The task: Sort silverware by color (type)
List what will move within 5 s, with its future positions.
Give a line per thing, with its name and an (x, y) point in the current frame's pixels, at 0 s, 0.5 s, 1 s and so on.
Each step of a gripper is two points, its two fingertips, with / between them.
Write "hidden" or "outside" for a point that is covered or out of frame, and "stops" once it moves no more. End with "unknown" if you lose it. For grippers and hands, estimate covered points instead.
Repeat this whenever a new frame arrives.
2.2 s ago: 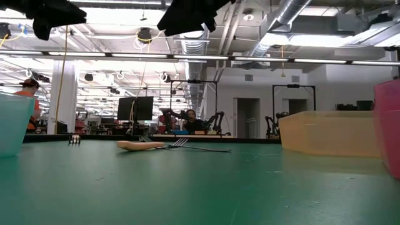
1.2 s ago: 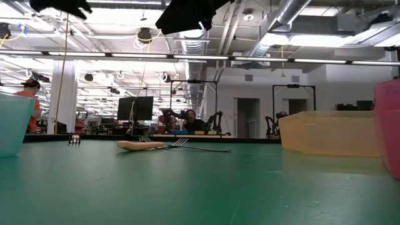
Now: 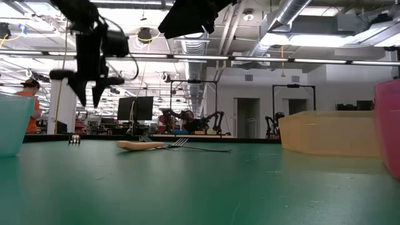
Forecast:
fork with pale pinkish handle: (74, 139) (74, 139) (74, 139) (74, 139) (95, 128) (112, 94) (113, 33) (118, 5) (125, 2) (133, 0) (139, 0)
robot's left gripper: (87, 104)/(96, 105) (74, 129)/(85, 129) (74, 138)/(85, 137) (75, 140)/(81, 139) (80, 140)/(82, 140) (114, 101)/(115, 101) (118, 33)/(118, 31) outside outside outside outside
robot's right gripper: (159, 30)/(165, 36) (159, 30)/(165, 36) (159, 30)/(165, 36) (159, 30)/(165, 36) (159, 30)/(165, 36) (154, 21)/(160, 27) outside outside outside outside outside

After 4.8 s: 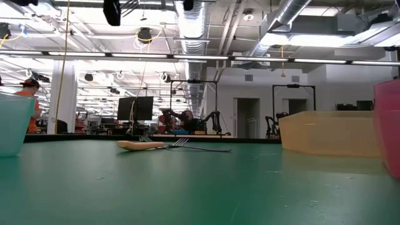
robot's left gripper: outside outside outside (139, 13)/outside (114, 19)/(117, 7) (108, 17)/(112, 4) (108, 17)/(112, 4) (107, 21)/(111, 10) stops

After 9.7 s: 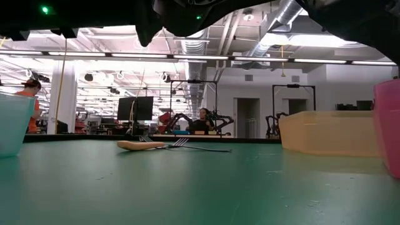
robot's left gripper: (104, 26)/(109, 16) (103, 26)/(109, 16) (103, 27)/(109, 16) (103, 27)/(109, 16) (103, 27)/(109, 16) (104, 27)/(109, 16) (105, 27)/(110, 15) outside outside outside outside

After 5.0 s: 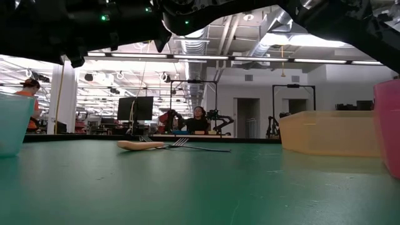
robot's right gripper: outside outside outside outside outside outside outside outside (99, 40)/(102, 42) (154, 95)/(158, 96) (159, 122)/(164, 122)

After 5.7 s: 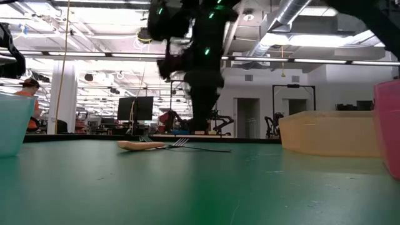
fork with orange handle: (150, 145) (150, 145) (150, 145) (150, 145) (150, 145) (150, 145) (149, 143) (146, 140) (144, 137) (140, 140) (136, 143)
thin dark metal fork: (193, 148) (193, 148) (193, 148) (193, 148) (193, 148) (193, 148) (194, 139) (195, 125) (197, 110) hidden hidden
robot's right gripper: (199, 132)/(200, 128) (225, 68)/(227, 72) (205, 98)/(209, 103) (182, 125)/(187, 126) (175, 150)/(182, 149) (183, 155)/(185, 155) (183, 149)/(183, 149) (180, 129)/(180, 128) (195, 110)/(195, 109) (204, 100)/(205, 99) (230, 68)/(230, 67)

